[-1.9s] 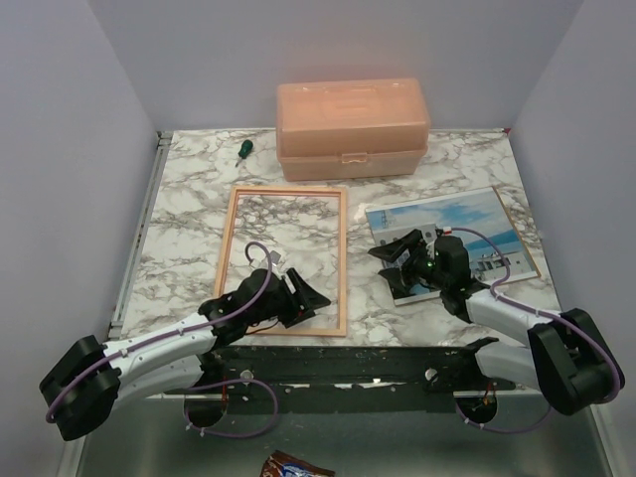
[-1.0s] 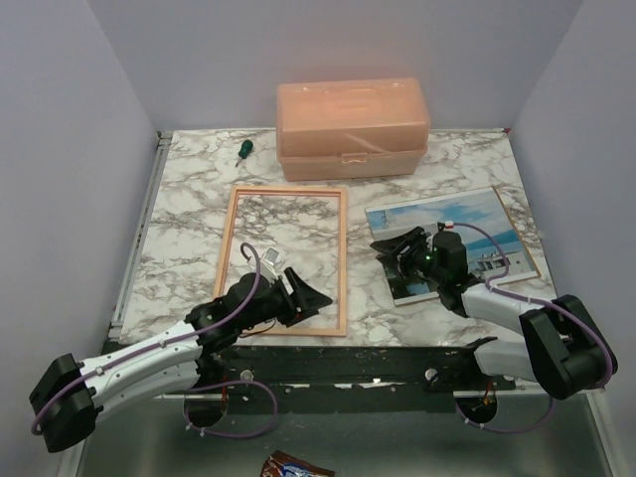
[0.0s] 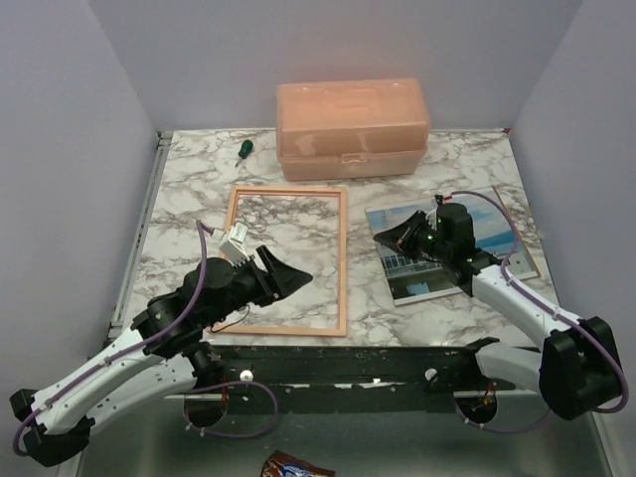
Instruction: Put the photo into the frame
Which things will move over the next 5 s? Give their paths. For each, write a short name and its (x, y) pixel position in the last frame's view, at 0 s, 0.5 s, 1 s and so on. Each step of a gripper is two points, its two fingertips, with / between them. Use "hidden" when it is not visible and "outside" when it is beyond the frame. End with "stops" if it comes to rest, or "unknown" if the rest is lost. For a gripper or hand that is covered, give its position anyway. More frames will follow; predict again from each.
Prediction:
robot's left gripper: (295, 281)/(311, 276) (285, 273)/(305, 269) (288, 280)/(310, 277) (295, 290)/(316, 287) (315, 299)/(333, 293) (313, 287)/(329, 280) (308, 281)/(323, 274) (295, 280)/(313, 275) (293, 285)/(312, 280) (293, 288)/(313, 283) (283, 292)/(305, 287)
robot's right gripper: (377, 237)/(377, 237) (372, 263)/(372, 263) (372, 265)/(385, 270) (374, 267)/(394, 276) (367, 283)/(377, 294) (362, 273)/(366, 281) (363, 269)/(363, 270) (371, 246)/(371, 247) (383, 246)/(383, 247) (382, 252)/(397, 261) (388, 258)/(408, 268)

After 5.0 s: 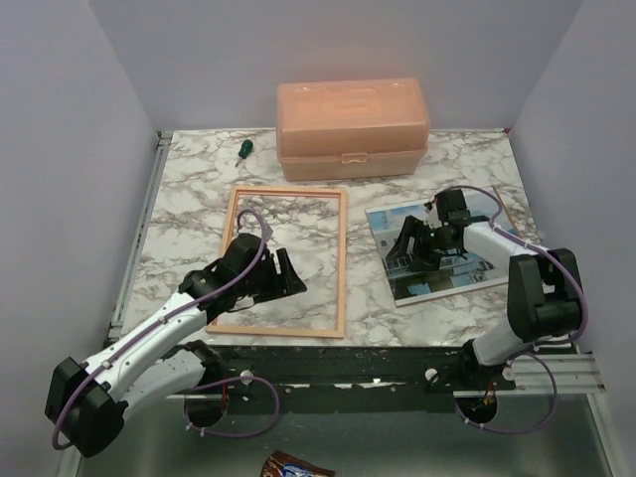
wooden picture frame: (283, 259) (283, 259) (283, 259) (283, 259) (283, 259) (283, 259) (283, 259) (283, 259) (284, 260) (293, 259) (322, 250)
clear plastic sheet: (339, 268) (339, 268) (338, 268) (337, 267) (337, 267) (337, 266) (369, 239) (433, 202) (457, 201) stops
robot's left gripper: (284, 292)/(305, 287) (277, 306)/(294, 300) (279, 306)/(294, 302) (282, 306)/(296, 302) (284, 307)/(298, 302) (285, 306)/(299, 301) (286, 296)/(304, 291) (317, 288)/(336, 285) (338, 293)/(349, 293) (345, 294)/(352, 294) (380, 282)/(387, 282)
robot's right gripper: (388, 257)/(408, 268) (382, 270)/(395, 281) (379, 260)/(385, 267) (378, 256)/(382, 263) (374, 258)/(378, 264) (371, 261)/(372, 262) (385, 233)/(385, 233) (436, 192)/(436, 192) (462, 202)/(463, 203) (467, 206)/(467, 206) (468, 208)/(468, 208)

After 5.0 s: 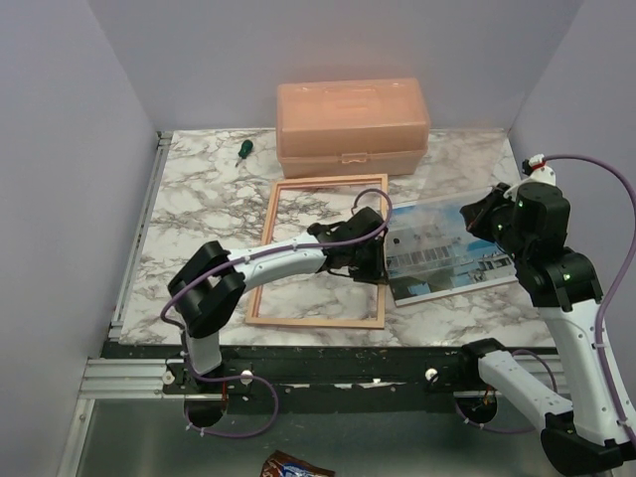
wooden picture frame: (322, 250) (329, 256) (329, 256) (329, 256) (330, 256) (340, 260) (344, 266) stops
clear plastic sheet: (458, 204) (469, 196) (448, 201) (424, 207) (410, 210) (391, 212) (370, 218) (356, 220) (348, 223) (343, 235) (343, 250)
robot's left gripper: (379, 282)/(387, 282) (379, 291)/(403, 290) (314, 273)/(338, 266) (248, 285)/(275, 279) (258, 294)/(265, 293) (277, 309)/(284, 309) (281, 314)/(287, 314) (271, 314)/(296, 313) (270, 296)/(283, 292) stops
robot's right gripper: (467, 207)/(468, 208) (480, 198)/(480, 198) (456, 206)/(457, 206) (431, 213)/(431, 213) (425, 214)/(425, 214) (420, 216)/(421, 216) (407, 219)/(407, 219) (398, 215)/(399, 216) (389, 211)/(389, 211) (381, 222)/(381, 222) (378, 237)/(379, 237)

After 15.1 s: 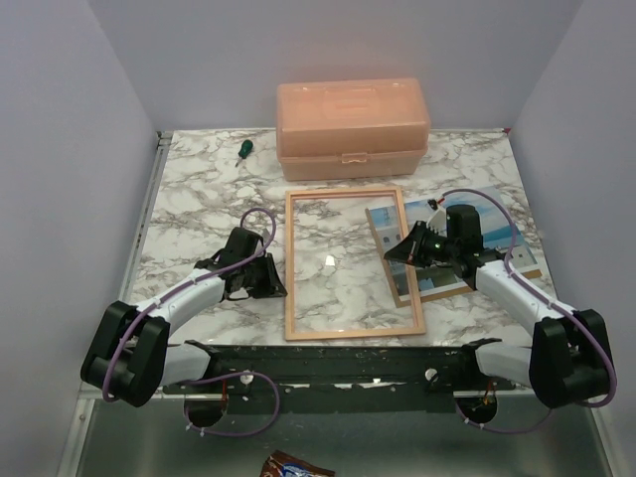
robot's right gripper: (386, 255)/(386, 255) (386, 256)/(386, 256) (388, 258)/(389, 258) (386, 265)/(393, 267) (378, 267)/(396, 272) (374, 269)/(395, 274) (373, 270)/(399, 275) (379, 269)/(408, 274) (382, 267)/(412, 273) stops

